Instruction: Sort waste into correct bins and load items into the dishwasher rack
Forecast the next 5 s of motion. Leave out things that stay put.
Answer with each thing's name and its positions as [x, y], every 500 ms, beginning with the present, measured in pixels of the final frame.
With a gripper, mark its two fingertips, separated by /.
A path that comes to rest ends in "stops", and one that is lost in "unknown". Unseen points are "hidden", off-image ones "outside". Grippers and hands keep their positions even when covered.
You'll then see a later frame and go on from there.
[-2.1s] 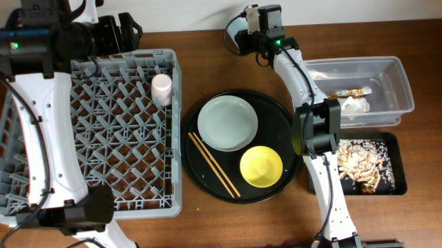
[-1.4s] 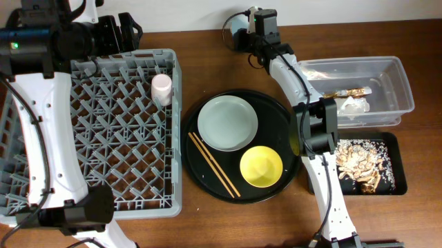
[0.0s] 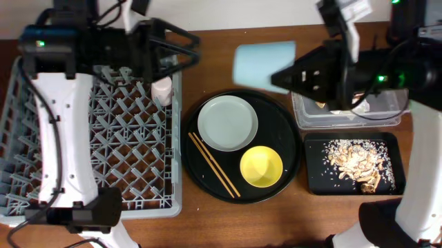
light blue cup: [264, 66] [248, 61] [248, 61] [232, 70] [155, 85] [146, 100] [153, 115] [156, 121] stops
robot's left gripper: [198, 39]/[197, 55] [241, 63]/[235, 81] [251, 65]/[247, 82] [250, 63]/[247, 74] [133, 77]/[152, 73] [144, 113]/[162, 109] [134, 107]/[167, 100] [67, 131]/[114, 115] [67, 133]/[113, 117] [67, 133]/[113, 117] [85, 114]/[125, 100]
robot's right gripper: [274, 78]/[274, 78] [257, 75]/[257, 75] [257, 79]/[257, 79] [256, 80]/[256, 77] [282, 70]/[305, 59] [281, 87]/[307, 84] [271, 94]/[292, 89] [204, 151]/[217, 140] [222, 148]/[237, 140] [240, 177]/[262, 169] [352, 118]/[388, 131]

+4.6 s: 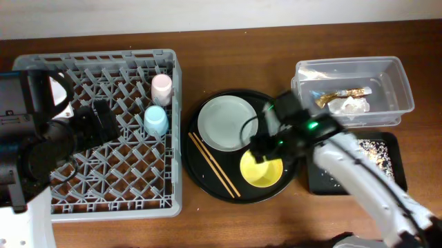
yellow bowl: [261, 167] [261, 167] [261, 167] [261, 167] [261, 167] [255, 154] [239, 123] [162, 127] [163, 144] [153, 158] [150, 165]
robot's left gripper: [67, 133]/[113, 117] [131, 119]/[161, 114] [204, 117]/[225, 116] [205, 128]/[218, 129] [270, 164]/[285, 173] [273, 178]/[280, 183] [266, 147]/[266, 147] [166, 126]/[166, 126] [159, 137]/[159, 137] [121, 148]/[122, 141] [185, 123]/[210, 130]
robot's right gripper: [250, 157]/[278, 151] [353, 118]/[389, 132] stops

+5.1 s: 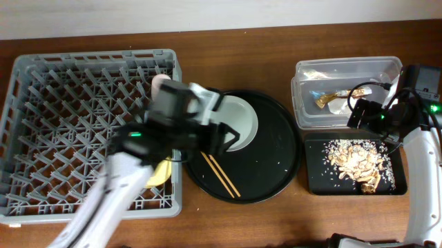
grey plate: [228, 123] [228, 123] [184, 95] [131, 71] [130, 71] [128, 72] [130, 75] [132, 79] stops
wooden chopstick: [216, 164] [216, 164] [215, 162] [213, 159] [213, 159] [213, 159] [213, 159] [213, 159] [227, 151] [246, 140] [248, 139]
robot's left gripper: [214, 126]/[234, 134] [254, 122]/[266, 127] [260, 115]/[260, 115] [132, 54]/[132, 54] [117, 69]/[117, 69] [125, 51]/[125, 51] [117, 45]/[127, 34] [214, 143]/[225, 143] [218, 162]/[223, 161] [217, 160]/[221, 159] [248, 134]/[262, 127]

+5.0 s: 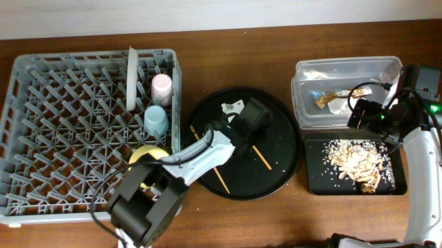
wooden chopstick: [248, 139] [253, 135] [254, 134] [224, 131] [173, 126] [123, 121] [109, 123] [120, 131] [126, 135] stops
robot's left gripper: [248, 134]/[262, 127] [243, 139]/[256, 133] [248, 126]/[259, 119] [251, 134]/[254, 132] [221, 103]/[221, 103] [109, 82]/[109, 82] [113, 118]/[113, 118] [115, 120]/[124, 119] [193, 125]/[229, 133] [210, 164]/[219, 161] [208, 168]/[215, 164]

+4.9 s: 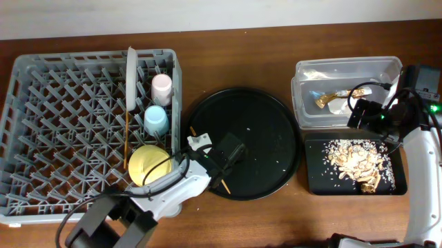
wooden chopstick: [210, 160] hidden hidden hidden hidden [129, 132] stops
robot's left gripper: [208, 167]/[215, 164] [213, 166]/[213, 166] [135, 131]/[135, 131] [122, 130]/[123, 130] [100, 112]/[140, 111] [105, 111]/[146, 109] [106, 111]/[146, 109] [106, 111]/[146, 109] [106, 111]/[146, 109] [106, 111]/[146, 109] [100, 117]/[142, 116]
robot's right gripper: [353, 119]/[389, 132] [353, 119]/[389, 132] [353, 119]/[389, 132] [353, 119]/[389, 132] [353, 119]/[389, 132] [353, 119]/[389, 132] [314, 135]/[357, 129] [344, 155]/[392, 147] [319, 141]/[353, 141] [314, 147]/[346, 149] [314, 147]/[346, 149]

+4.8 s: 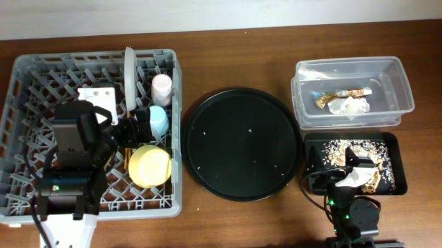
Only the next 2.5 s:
robot's left gripper: [106, 111]/[146, 109] [93, 184]/[138, 183] [88, 150]/[134, 151] [108, 161]/[145, 157] stops

